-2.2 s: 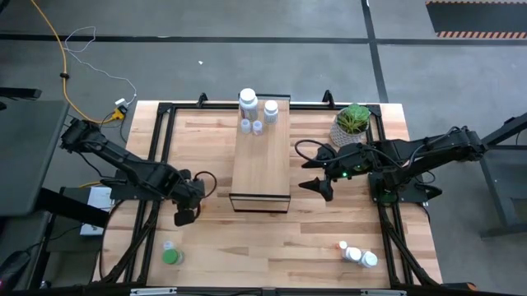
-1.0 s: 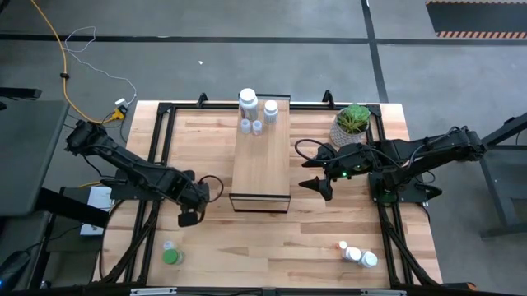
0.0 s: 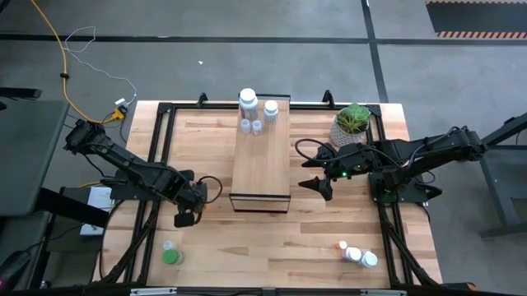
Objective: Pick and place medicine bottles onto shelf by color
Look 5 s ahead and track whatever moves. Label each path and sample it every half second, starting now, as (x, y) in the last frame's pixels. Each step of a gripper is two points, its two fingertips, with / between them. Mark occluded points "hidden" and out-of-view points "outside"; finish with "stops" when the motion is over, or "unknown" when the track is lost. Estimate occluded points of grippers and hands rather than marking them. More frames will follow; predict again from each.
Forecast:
robot's left gripper: (193, 204)/(193, 204) (194, 204)/(194, 204) (193, 199)/(195, 207) (186, 191)/(193, 208) (186, 189)/(194, 206) (189, 187)/(200, 201) (188, 191)/(202, 201) (191, 197)/(205, 207) (195, 201)/(207, 211) (196, 201)/(202, 207) (190, 193)/(196, 200)

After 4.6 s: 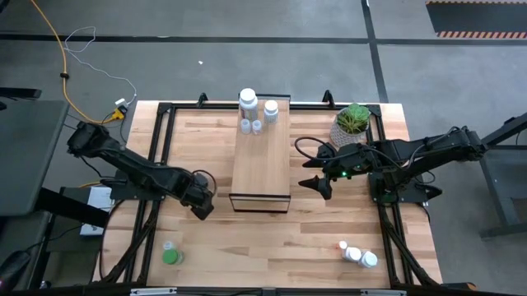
robot's left gripper: (194, 202)/(200, 207) (192, 190)/(198, 197) (217, 166)/(221, 175) (244, 141)/(247, 150) (245, 140)/(247, 150) (245, 136)/(246, 151) (241, 134)/(244, 153) (238, 134)/(243, 153) (220, 147)/(219, 164) (217, 149)/(215, 169) (217, 150)/(215, 169)

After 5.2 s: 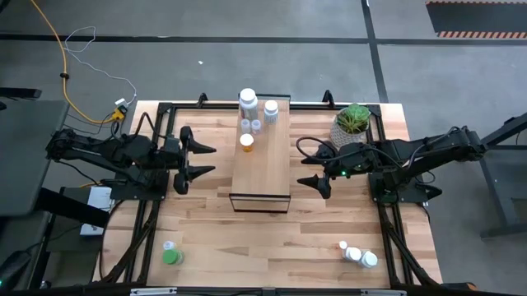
small pink bottle with white cap: (341, 246) (341, 246) (341, 246) hidden hidden hidden hidden (303, 181) (285, 170) (271, 162) (272, 164)
robot's left gripper: (216, 151)/(215, 167) (216, 160)/(216, 160) (217, 159)/(217, 159) (217, 156)/(217, 156) (216, 156)/(216, 156) (216, 155)/(216, 155) (216, 154)/(216, 154) (216, 154)/(216, 154) (218, 156)/(218, 158) (244, 159)/(245, 177) (267, 159)/(271, 180)
robot's right gripper: (297, 181)/(301, 164) (297, 180)/(300, 163) (317, 216)/(323, 203) (336, 254)/(349, 241) (338, 250)/(347, 240) (341, 247)/(344, 243) (329, 219)/(331, 215) (294, 161)/(296, 156) (271, 161)/(273, 155) (270, 166)/(272, 160) (268, 173)/(268, 167)

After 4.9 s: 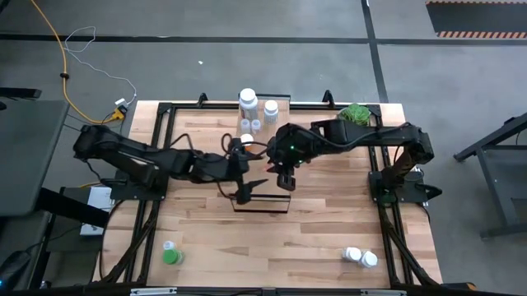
small pink bottle with white cap: (273, 164) (271, 168) (269, 167) (267, 165) (266, 166) (260, 155) (258, 150) (259, 149) (258, 146) (256, 143) (257, 140)
robot's left gripper: (264, 159)/(268, 179) (268, 163)/(271, 180) (269, 171)/(269, 176) (268, 171)/(269, 176) (268, 168)/(269, 174) (259, 156)/(261, 162) (260, 154)/(262, 159) (262, 154)/(263, 159) (262, 150)/(263, 155) (260, 146)/(261, 152) (261, 142)/(263, 147)
robot's right gripper: (268, 171)/(269, 165) (267, 175)/(267, 169) (267, 175)/(267, 169) (268, 172)/(268, 164) (278, 162)/(278, 145) (277, 170)/(276, 156) (272, 167)/(269, 152) (267, 158)/(265, 144) (265, 147)/(265, 134) (266, 142)/(266, 130) (267, 148)/(264, 136)

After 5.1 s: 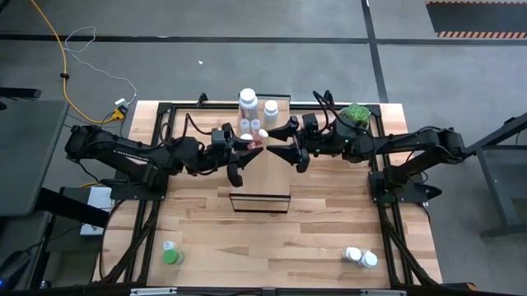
small pink bottle with white cap: (258, 139) (262, 140) (262, 140) (262, 139) (266, 140) (269, 142) (260, 141) (264, 133) stops
robot's left gripper: (262, 142)/(263, 147) (268, 145)/(269, 149) (267, 143)/(268, 148) (267, 142)/(268, 147) (264, 144)/(266, 154) (226, 146)/(226, 160) (213, 139)/(214, 152) stops
robot's right gripper: (267, 147)/(265, 134) (264, 144)/(261, 132) (264, 141)/(262, 133) (263, 138)/(263, 133) (267, 136)/(266, 131) (267, 147)/(267, 142) (256, 139)/(258, 135) (260, 133)/(263, 129) (262, 131)/(265, 127) (262, 129)/(267, 122) (265, 127)/(271, 118)

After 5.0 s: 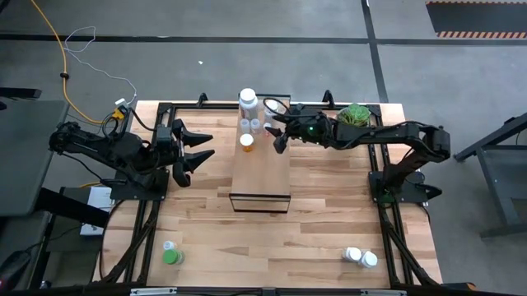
robot's left gripper: (213, 137)/(215, 150) (213, 137)/(215, 150) (213, 137)/(215, 150) (213, 137)/(215, 150) (213, 137)/(215, 150) (214, 141)/(215, 154) (216, 141)/(216, 155) (218, 149)/(218, 167) (211, 194)/(205, 216) (176, 243)/(170, 269) (176, 251)/(171, 276)
robot's right gripper: (265, 127)/(271, 118) (262, 124)/(263, 124) (266, 125)/(266, 125) (266, 126)/(266, 126) (266, 124)/(266, 124) (280, 128)/(280, 128) (304, 157)/(304, 157) (304, 162)/(304, 162) stops

